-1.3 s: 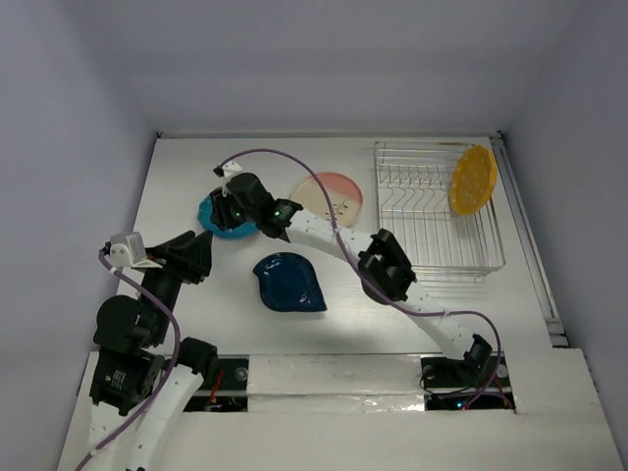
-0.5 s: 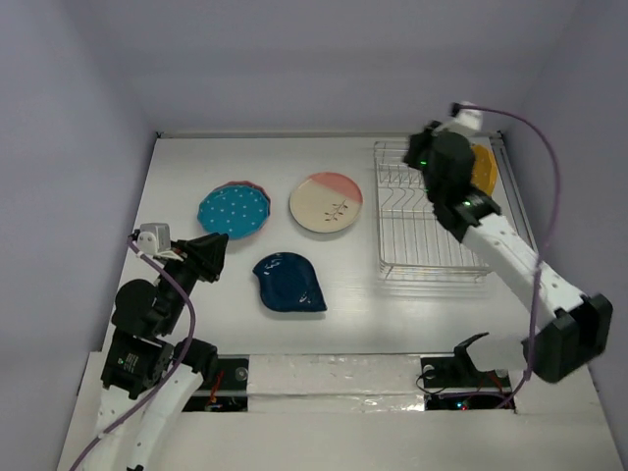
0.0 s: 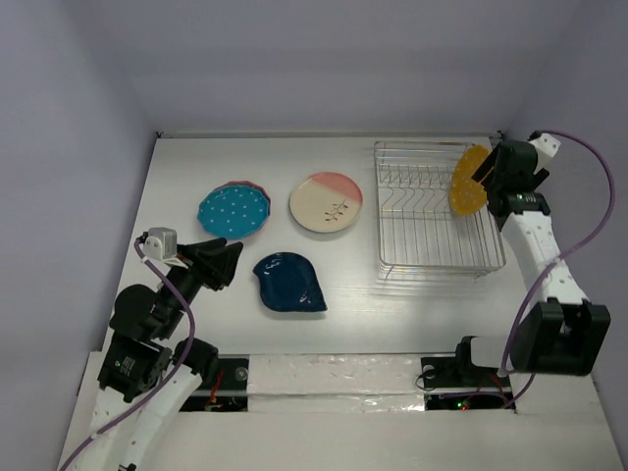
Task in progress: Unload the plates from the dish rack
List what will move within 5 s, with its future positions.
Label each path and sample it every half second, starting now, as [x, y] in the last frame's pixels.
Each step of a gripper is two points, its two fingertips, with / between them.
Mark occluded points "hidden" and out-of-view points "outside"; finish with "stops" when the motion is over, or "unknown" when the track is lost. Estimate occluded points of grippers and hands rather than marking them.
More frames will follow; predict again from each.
yellow polka-dot plate: [473, 180] [473, 179] [476, 178] [476, 176] hidden [376, 132] [248, 204] [237, 206] stops
left gripper: [242, 243]/[226, 238] [246, 247]/[229, 240] [247, 247]/[229, 240] [247, 248]/[229, 241] [247, 248]/[230, 241] [243, 244]/[222, 238] [234, 239]/[212, 237] [233, 238]/[211, 236] [231, 237]/[208, 236] [237, 230]/[206, 230] [246, 224]/[209, 224]
right gripper: [474, 179]/[488, 187] [473, 174]/[487, 183] [476, 177]/[485, 181] [468, 179]/[475, 181] [475, 172]/[482, 174] [393, 152]/[396, 140] [268, 203]/[272, 201] [256, 208]/[264, 212] [245, 203]/[268, 213] [310, 191]/[329, 211] [400, 183]/[412, 220]

